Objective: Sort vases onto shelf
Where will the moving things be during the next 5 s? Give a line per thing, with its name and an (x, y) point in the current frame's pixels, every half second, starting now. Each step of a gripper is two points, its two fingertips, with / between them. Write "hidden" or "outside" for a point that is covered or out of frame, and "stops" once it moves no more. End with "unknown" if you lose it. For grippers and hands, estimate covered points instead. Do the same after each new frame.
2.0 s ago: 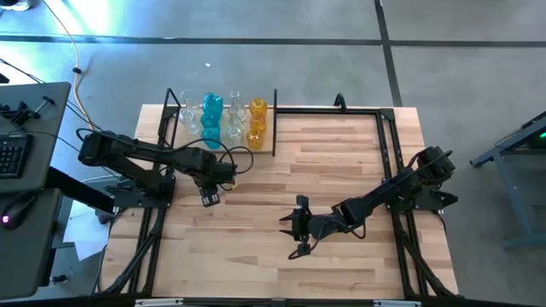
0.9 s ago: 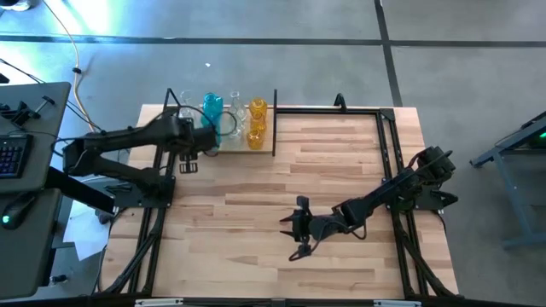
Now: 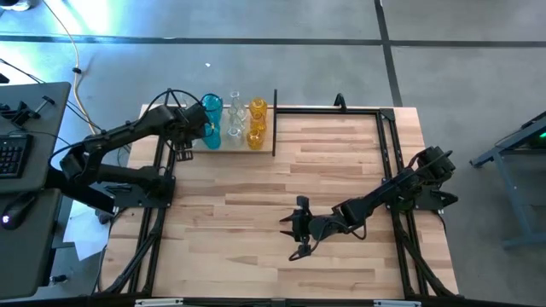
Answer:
robot's left gripper: (184, 134)/(185, 141) (186, 133)/(187, 140) (189, 132)/(191, 139) (189, 132)/(191, 139) (186, 129)/(188, 138) (185, 129)/(186, 138) (185, 127)/(186, 136) (180, 135)/(182, 142) (177, 141)/(177, 141) (174, 135)/(174, 135) (196, 137)/(196, 137)

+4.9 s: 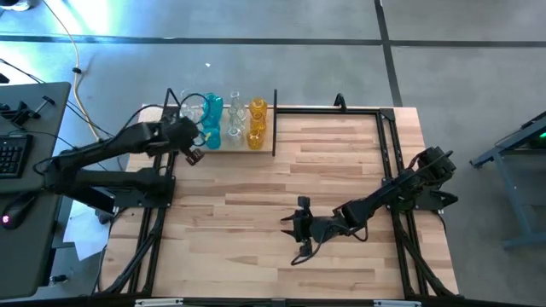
robot's left gripper: (190, 138)/(190, 138) (201, 136)/(201, 136) (195, 133)/(195, 133) (194, 132)/(194, 132) (194, 133)/(194, 133) (209, 141)/(209, 141) (229, 173)/(229, 173) (228, 184)/(228, 184) (222, 182)/(222, 182) (218, 180)/(218, 180) (216, 174)/(216, 174)
robot's right gripper: (281, 230)/(281, 222) (285, 223)/(285, 223) (285, 223)/(285, 223) (285, 223)/(285, 223) (287, 223)/(287, 223) (287, 224)/(287, 223) (309, 208)/(309, 208) (328, 201)/(328, 201) (339, 190)/(339, 190) (344, 183)/(344, 183) (346, 173)/(346, 173)

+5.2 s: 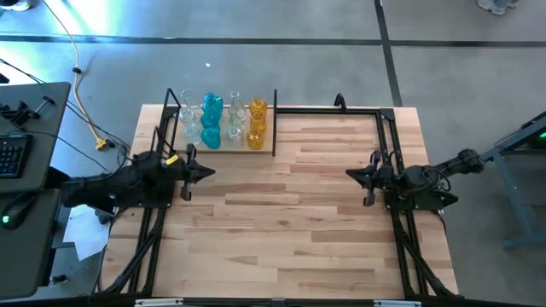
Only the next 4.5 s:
robot's left gripper: (215, 172)/(215, 172) (215, 161)/(215, 161) (215, 150)/(215, 150) (212, 143)/(212, 143) stops
robot's right gripper: (346, 172)/(346, 172) (347, 157)/(347, 157) (349, 147)/(349, 147) stops

